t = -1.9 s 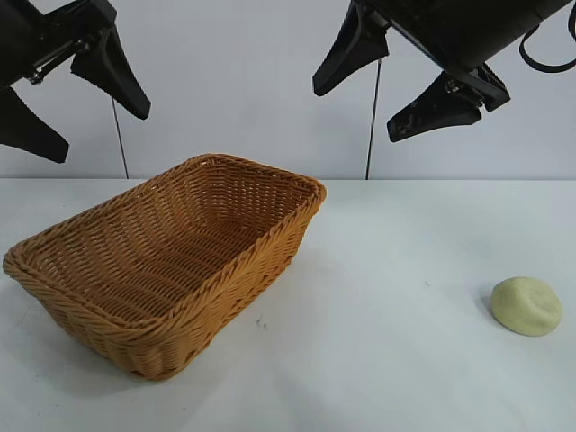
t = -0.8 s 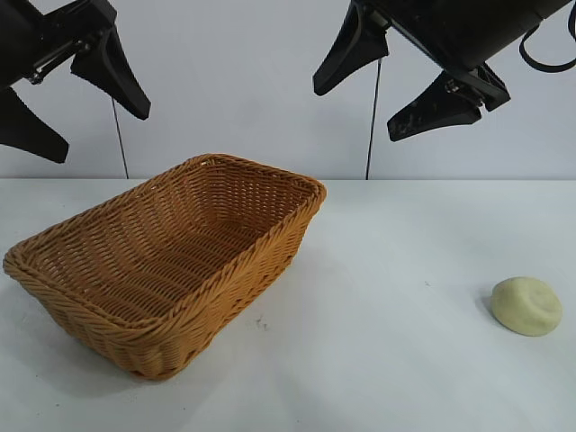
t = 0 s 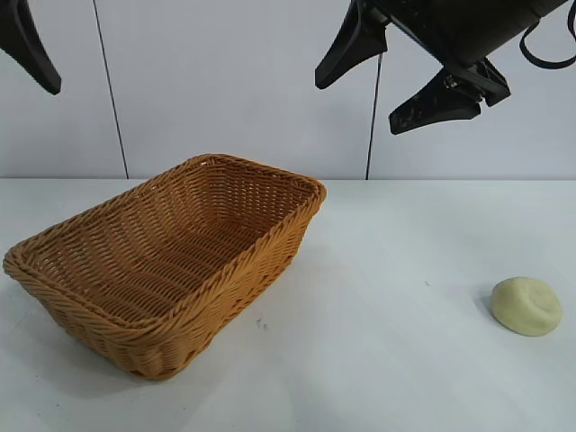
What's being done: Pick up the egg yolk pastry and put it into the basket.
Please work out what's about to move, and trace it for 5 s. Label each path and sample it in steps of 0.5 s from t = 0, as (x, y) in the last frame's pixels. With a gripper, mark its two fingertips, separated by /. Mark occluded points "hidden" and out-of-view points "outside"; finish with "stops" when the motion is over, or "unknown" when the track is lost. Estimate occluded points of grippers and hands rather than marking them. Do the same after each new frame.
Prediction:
brown wicker basket: (166, 261) (166, 261) (166, 261) (166, 261) (175, 260) (199, 258) (245, 245) (253, 279) stops
robot's left gripper: outside/(0, 133) outside/(26, 201) (3, 337)/(75, 287) (37, 336)/(79, 303) (52, 324)/(66, 313) (67, 253)/(82, 248) (125, 236)/(138, 232) (129, 265)/(140, 262) (107, 248)/(163, 234) (27, 184)/(89, 184) outside

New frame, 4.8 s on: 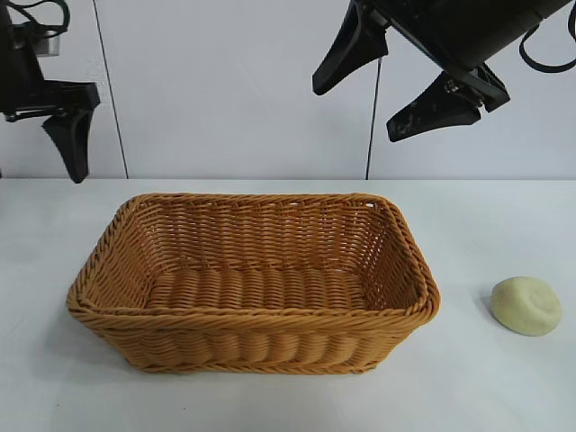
pale yellow egg yolk pastry: (527, 306) (527, 306) (527, 306) (527, 306) (527, 306) (527, 306) (527, 306) (527, 306) (527, 306) (529, 295) (539, 212)
robot's left gripper: outside/(11, 186) outside outside stops
robot's right gripper: (335, 106)/(379, 136) (334, 106)/(379, 136) (334, 106)/(379, 136) (334, 106)/(379, 136) (335, 106)/(379, 136) (341, 116)/(386, 143) (464, 163)/(519, 176) (514, 219)/(572, 228) (505, 321)/(557, 328) (528, 304)/(539, 306) (535, 187)/(545, 189)

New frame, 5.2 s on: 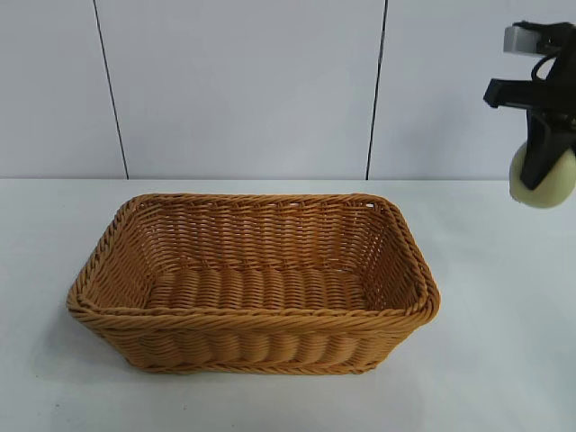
pale yellow egg yolk pastry: (543, 174) (429, 138) (318, 208) (266, 277) (266, 286) stops
robot's right gripper: (524, 163)/(535, 165) (367, 154)/(377, 155) (265, 256)/(274, 254) (242, 251)/(294, 242) (297, 144)/(349, 138) (465, 127)/(520, 127) (521, 129)/outside outside outside outside outside

